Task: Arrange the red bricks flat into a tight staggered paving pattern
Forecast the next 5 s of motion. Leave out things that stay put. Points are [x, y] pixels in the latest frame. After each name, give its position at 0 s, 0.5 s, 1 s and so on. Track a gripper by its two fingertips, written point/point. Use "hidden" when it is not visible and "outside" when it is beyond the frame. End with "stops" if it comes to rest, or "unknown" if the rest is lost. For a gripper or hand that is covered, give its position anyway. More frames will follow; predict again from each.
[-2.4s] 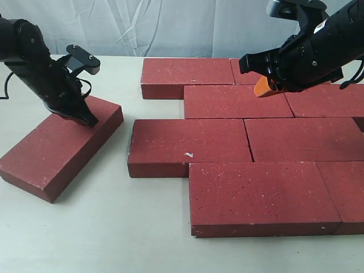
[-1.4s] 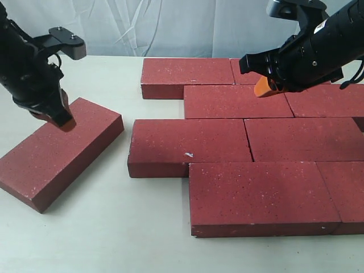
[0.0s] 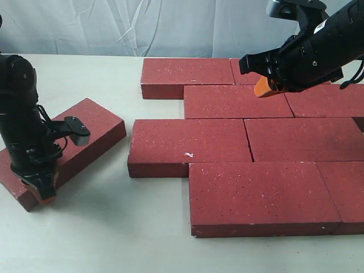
red brick: [58, 151] [62, 140] [69, 129] [76, 121] [78, 118] [80, 115] [82, 110] stops
robot's left gripper: [48, 204]/[48, 204] [27, 180]/[27, 181] [41, 161]/[42, 161] [54, 147]/[54, 147] [61, 138]/[61, 138] [76, 140]/[77, 140] [79, 128]/[79, 129] [71, 107]/[71, 107] [7, 93]/[7, 93] [4, 113]/[4, 113] [22, 123]/[23, 123]

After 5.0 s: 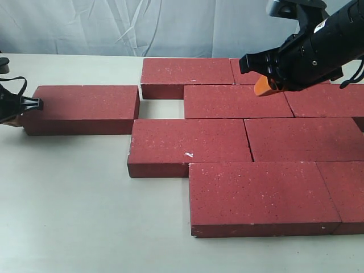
red brick: [82, 110] [97, 109] [106, 109] [122, 109] [132, 109] stops
robot's left gripper: [22, 123]/[23, 123] [40, 120]/[40, 120] [52, 118]/[52, 118] [70, 117]/[70, 117] [80, 117]/[81, 117] [74, 121]/[74, 121] [55, 105]/[55, 105] [56, 90]/[56, 90] [94, 111]/[94, 111] [100, 127]/[100, 127] [111, 150]/[111, 150]

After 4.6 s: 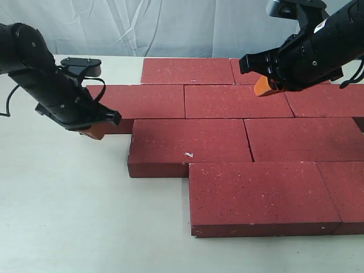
robot's left gripper: [102, 135]/[102, 135] [115, 149]/[115, 149] [127, 156]/[127, 156] [138, 158]/[138, 158] [134, 158]/[134, 158] [116, 134]/[116, 134] [129, 149]/[129, 149] [113, 134]/[113, 134] [69, 106]/[69, 106] [61, 94]/[61, 94] [38, 50]/[38, 50]
robot's right gripper: [257, 91]/[257, 91] [257, 91]/[257, 91] [257, 91]/[257, 91] [257, 91]/[257, 91] [257, 91]/[257, 91] [257, 91]/[257, 91] [257, 91]/[257, 91] [257, 91]/[257, 91] [257, 91]/[257, 91] [258, 94]/[258, 94] [279, 98]/[279, 98]

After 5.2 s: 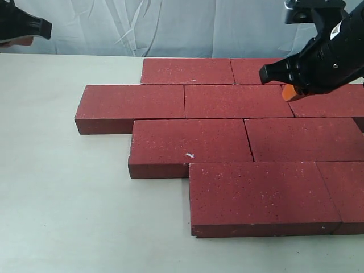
robot's left gripper: [27, 35]/[28, 35] [10, 23]/[10, 23] [4, 22]/[5, 22] [6, 34]/[6, 34] [8, 34]/[8, 34] [8, 33]/[8, 33] [8, 33]/[8, 33] [8, 33]/[8, 33] [8, 33]/[8, 33] outside outside
robot's right gripper: [286, 96]/[286, 96] [329, 85]/[329, 85] [360, 77]/[360, 77] outside outside outside outside outside outside outside outside

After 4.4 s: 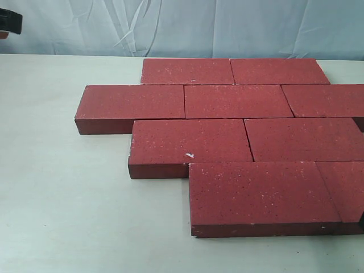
robot's left gripper: [1, 26]/[1, 26] outside outside outside outside outside outside stops

